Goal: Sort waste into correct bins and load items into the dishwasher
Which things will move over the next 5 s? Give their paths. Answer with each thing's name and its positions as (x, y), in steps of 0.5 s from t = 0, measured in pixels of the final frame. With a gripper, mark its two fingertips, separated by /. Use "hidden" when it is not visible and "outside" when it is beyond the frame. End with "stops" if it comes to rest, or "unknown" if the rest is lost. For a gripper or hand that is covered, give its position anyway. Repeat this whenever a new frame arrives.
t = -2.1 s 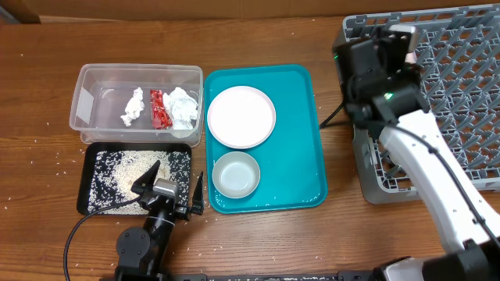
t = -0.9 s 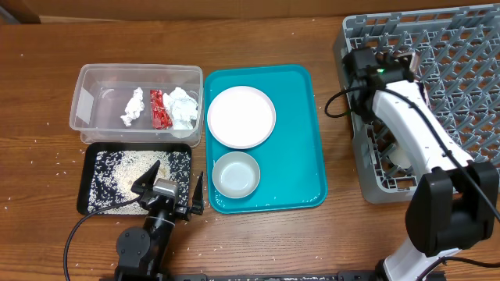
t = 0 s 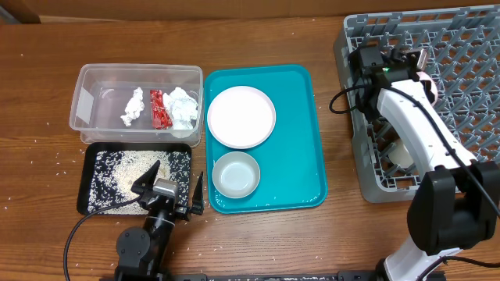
pink bowl: (420, 89) (414, 88) (419, 81) (413, 89) (394, 104) (386, 108) (382, 111) (382, 111) hidden hidden hidden
pale grey bowl: (236, 174) (236, 174) (236, 174) (236, 174) (236, 174) (236, 174) (236, 174) (256, 153) (306, 99) (356, 45) (390, 31)
robot's right gripper: (433, 100)/(434, 100) (424, 103)/(424, 103) (431, 91)/(431, 91) (425, 102)/(426, 102) (394, 127)/(404, 125) (313, 139)/(334, 137) (251, 158)/(273, 157) (259, 177)/(270, 177) (267, 178)/(267, 178) (355, 70)/(355, 70) (440, 35)/(440, 35)

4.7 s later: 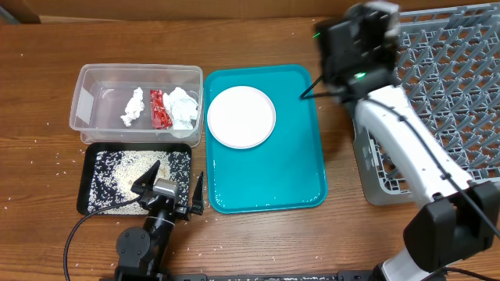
pale grey bowl: (377, 23) (398, 36) (398, 48) (381, 66) (374, 75) stops
pale pink plate: (241, 117) (241, 117) (241, 117) (241, 117) (241, 117) (244, 118) (254, 123) (257, 126) (256, 128) (285, 119) (353, 95)
robot's right gripper: (404, 38)/(404, 38) (429, 44)/(429, 44) (407, 56)/(407, 56) (367, 62)/(381, 58) (337, 70)/(361, 63) (256, 128)/(276, 127) (271, 130)/(281, 132) (281, 122)/(294, 123) (289, 135)/(293, 136) (328, 108)/(328, 109) (471, 55)/(472, 55)

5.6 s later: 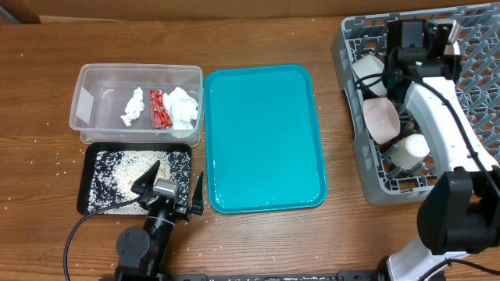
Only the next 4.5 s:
pale pink plate: (434, 66) (430, 90) (428, 95) stops
robot's right gripper: (459, 71)/(461, 71) (412, 62)/(427, 61) (335, 80)/(388, 77) (331, 122)/(380, 113) (383, 136)/(439, 126) (356, 163)/(400, 156) (345, 164)/(385, 156) stops

